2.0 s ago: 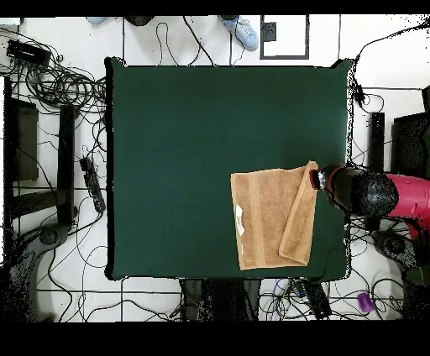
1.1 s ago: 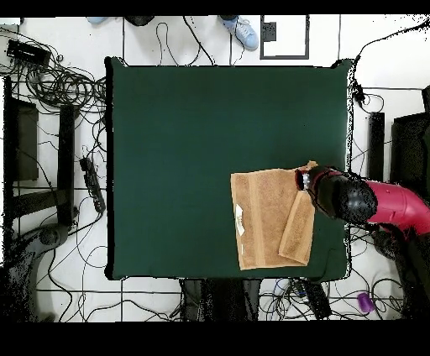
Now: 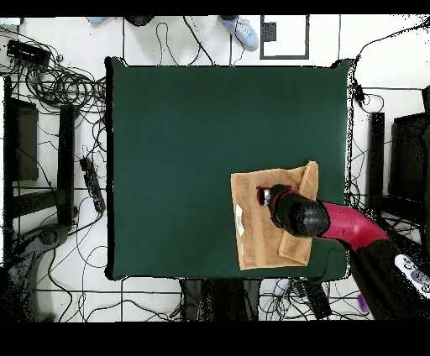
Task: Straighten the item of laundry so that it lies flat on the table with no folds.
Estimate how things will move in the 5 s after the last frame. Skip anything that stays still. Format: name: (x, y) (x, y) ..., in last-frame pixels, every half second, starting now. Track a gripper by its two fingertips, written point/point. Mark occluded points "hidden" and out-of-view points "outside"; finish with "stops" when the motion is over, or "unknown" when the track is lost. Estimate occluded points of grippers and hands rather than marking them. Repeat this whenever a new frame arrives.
tan towel: (274, 217) (274, 217) (274, 217) (273, 217) (272, 215) (272, 214) (272, 214) (271, 212) (265, 206) (248, 192) (226, 180)
gripper: (262, 188)/(274, 188) (258, 198)/(270, 198) (253, 197)/(265, 198) (253, 197)/(265, 197) (260, 194)/(260, 194) (260, 194)/(260, 194) (260, 194)/(260, 194) (260, 192)/(260, 192) (254, 186)/(254, 186) (230, 171)/(230, 171) (206, 167)/(206, 167)

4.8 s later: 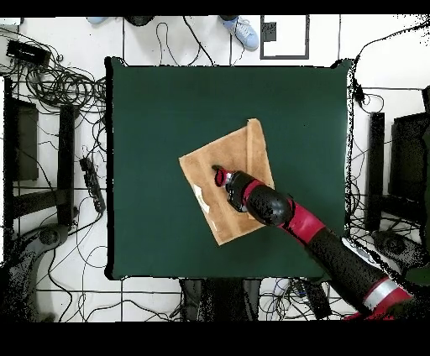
tan towel: (230, 181) (221, 178) (218, 177) (219, 178) (234, 179) (252, 183) (257, 185) stops
gripper: (217, 167)/(217, 167) (198, 166)/(201, 166) (191, 165)/(201, 166) (194, 167)/(205, 167) (218, 176)/(230, 176) (257, 183)/(270, 184) (277, 188)/(290, 189) (283, 190)/(296, 192) (292, 193)/(305, 196) (283, 198)/(295, 201) (274, 197)/(286, 200)

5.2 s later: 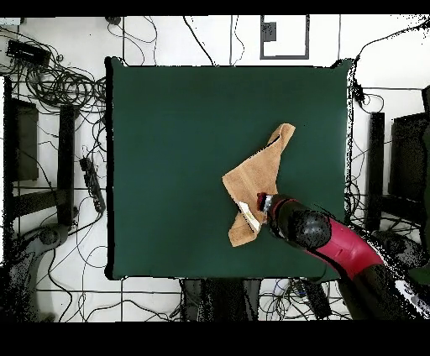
tan towel: (257, 185) (257, 185) (253, 183) (252, 182) (251, 181) (250, 181) (244, 178) (239, 177) (237, 175) stops
gripper: (262, 196)/(274, 199) (248, 193)/(259, 196) (239, 188)/(249, 191) (237, 187)/(248, 189) (237, 186)/(247, 188) (236, 184)/(246, 187) (226, 178)/(236, 181) (218, 171)/(220, 171) (214, 167)/(214, 167) stops

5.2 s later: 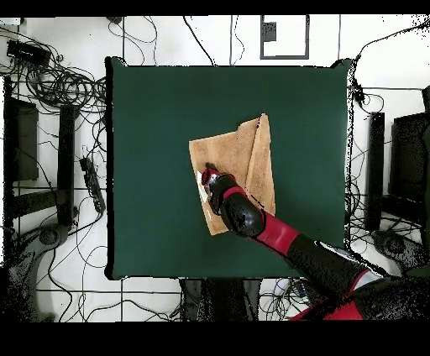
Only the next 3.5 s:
tan towel: (234, 174) (222, 172) stops
gripper: (211, 165)/(211, 165) (190, 163)/(190, 163) (161, 163)/(161, 163) (155, 165)/(155, 165) (192, 191)/(192, 191) (229, 219)/(229, 219) (249, 238)/(249, 238) (280, 224)/(280, 224)

